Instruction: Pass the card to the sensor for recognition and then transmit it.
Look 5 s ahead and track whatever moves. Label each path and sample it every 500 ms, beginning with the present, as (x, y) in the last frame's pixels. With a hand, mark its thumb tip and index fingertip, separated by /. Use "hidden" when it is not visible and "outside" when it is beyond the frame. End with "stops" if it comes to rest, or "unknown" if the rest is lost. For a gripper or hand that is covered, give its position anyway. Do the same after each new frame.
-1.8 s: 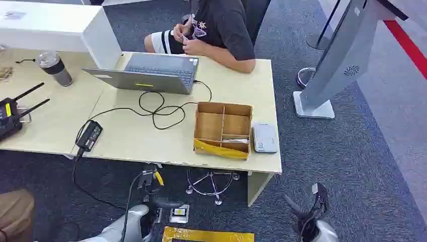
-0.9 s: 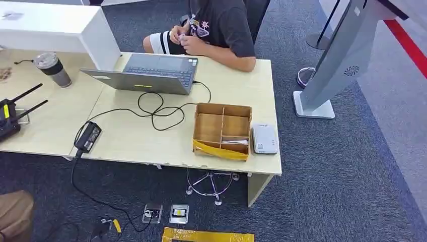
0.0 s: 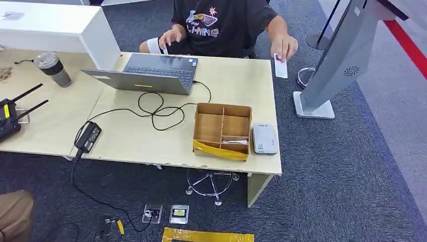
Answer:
white ID card: (281, 66) (303, 55) (341, 47) (335, 46) (307, 40) (272, 44) (249, 53) (246, 64) (246, 69) (250, 69) (254, 69)
right robot hand: outside (365, 185)/(398, 191) (373, 155)/(409, 160) (359, 85)/(421, 68) (301, 62)/(363, 10) (261, 62)/(295, 7) (242, 66)/(256, 21) (245, 71)/(258, 33) (250, 74)/(259, 44) (256, 72)/(257, 58) (260, 71)/(256, 67)
human hand on the left: (179, 39)/(169, 45) (177, 27)/(168, 30) (181, 22)/(172, 25) (185, 25)/(177, 30) (186, 27)/(177, 33) (189, 40)/(172, 41) (194, 50)/(170, 49) (194, 53)/(172, 52) (191, 54)/(173, 53) (186, 54)/(170, 53) (184, 53)/(169, 52)
human hand on the right: (274, 55)/(280, 58) (296, 50)/(302, 48) (331, 43)/(338, 38) (326, 42)/(330, 36) (298, 36)/(301, 30) (265, 39)/(266, 33) (244, 47)/(242, 43) (244, 57)/(243, 57) (241, 63)/(241, 64) (233, 63)/(236, 58) (219, 53)/(220, 51)

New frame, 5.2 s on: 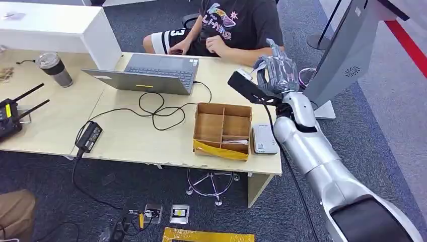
white ID card: (254, 70) (265, 69) (298, 88) (306, 96) (306, 110) (297, 119) (289, 125) (278, 133) (272, 136) (269, 138) (267, 140)
right robot hand: (260, 71)/(256, 68) (270, 72)/(266, 68) (302, 90)/(299, 86) (310, 99)/(308, 94) (310, 112)/(306, 107) (300, 121)/(298, 117) (293, 127)/(290, 122) (281, 135)/(278, 130) (276, 137)/(273, 133) (273, 140)/(269, 136) (270, 141)/(267, 138)
human hand on the right: (209, 43)/(207, 47) (204, 47)/(203, 52) (203, 48)/(202, 53) (202, 48)/(201, 53) (202, 48)/(201, 53) (202, 48)/(201, 53) (202, 49)/(201, 53) (203, 49)/(202, 53) (202, 49)/(201, 54) (202, 49)/(200, 54) (209, 47)/(208, 53)

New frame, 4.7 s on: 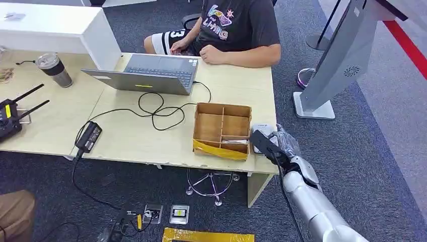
white ID card: (268, 139) (266, 141) (266, 141) (278, 101) (288, 62) (280, 50) (266, 59) (268, 75) (242, 74) (215, 67) hidden
right robot hand: (272, 140)/(268, 136) (269, 142)/(266, 139) (269, 142)/(266, 139) (281, 105)/(281, 99) (292, 68)/(294, 60) (282, 57)/(283, 47) (266, 63)/(263, 55) (269, 75)/(266, 69) (271, 80)/(275, 62) (272, 74)/(292, 42) (281, 70)/(315, 31)
human hand on the left: (181, 50)/(171, 51) (181, 50)/(171, 51) (184, 48)/(170, 49) (178, 38)/(166, 41) (177, 36)/(166, 40) (183, 43)/(171, 49) (184, 44)/(172, 50) (185, 45)/(173, 51) (185, 45)/(173, 51) (184, 47)/(171, 54) (182, 50)/(169, 59)
human hand on the right: (202, 49)/(200, 54) (214, 46)/(213, 53) (238, 62)/(234, 69) (249, 64)/(248, 76) (260, 57)/(260, 75) (263, 46)/(265, 64) (257, 48)/(264, 59) (263, 64)/(267, 71) (241, 65)/(242, 72) (214, 64)/(211, 72) (205, 74)/(205, 82)

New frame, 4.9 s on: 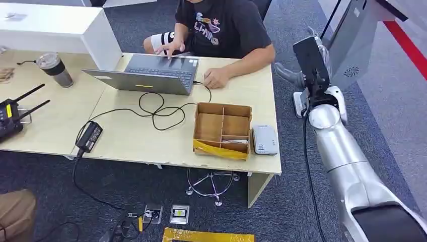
right robot hand: (276, 66)/(309, 28) (298, 86)/(342, 41) (320, 106)/(375, 55) (247, 138)/(280, 78) (227, 141)/(250, 90) (225, 140)/(243, 90) (224, 141)/(243, 95) (225, 146)/(244, 102) (222, 150)/(240, 109) (219, 152)/(235, 113) (216, 152)/(231, 115)
human hand on the left: (182, 49)/(169, 58) (182, 51)/(170, 60) (182, 52)/(171, 63) (183, 52)/(171, 61) (182, 51)/(167, 57) (182, 52)/(170, 60) (181, 52)/(170, 61) (181, 52)/(169, 62) (181, 50)/(167, 58) (176, 41)/(162, 45) (175, 31)/(163, 32)

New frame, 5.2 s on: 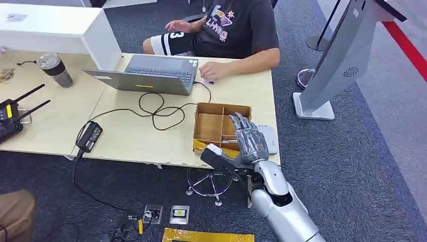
thin pale key card: (234, 141) (234, 141) (234, 141) (234, 141) (234, 141) (234, 141) (234, 141) (234, 141) (235, 140) (242, 112) (257, 56)
right robot hand: (216, 152)/(230, 116) (218, 152)/(232, 117) (222, 152)/(233, 121) (227, 151)/(233, 125) (232, 150)/(234, 130) (235, 148)/(237, 131) (238, 146)/(239, 132) (240, 145)/(241, 136) (242, 143)/(243, 138) (251, 113)/(252, 107) (268, 59)/(268, 53)
human hand on the left: (178, 28)/(167, 28) (176, 46)/(169, 53) stops
human hand on the right: (201, 68)/(202, 76) (202, 64)/(204, 74) (202, 64)/(203, 73) (202, 63)/(203, 73) (202, 63)/(203, 72) (201, 63)/(203, 72) (201, 63)/(203, 72) (201, 63)/(203, 72) (201, 63)/(203, 72) (201, 62)/(203, 72) (222, 39)/(218, 51)

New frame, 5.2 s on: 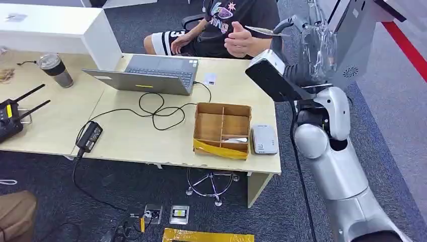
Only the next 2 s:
thin pale key card: (264, 31) (272, 34) (283, 40) (283, 48) (261, 41)
right robot hand: (276, 37)/(276, 31) (283, 38)/(284, 31) (293, 42)/(294, 35) (303, 49)/(306, 34) (309, 42)/(322, 11)
human hand on the right: (235, 23)/(228, 36) (257, 30)/(252, 39) (280, 39)/(274, 45) (282, 48)/(276, 54) (258, 44)/(252, 51)

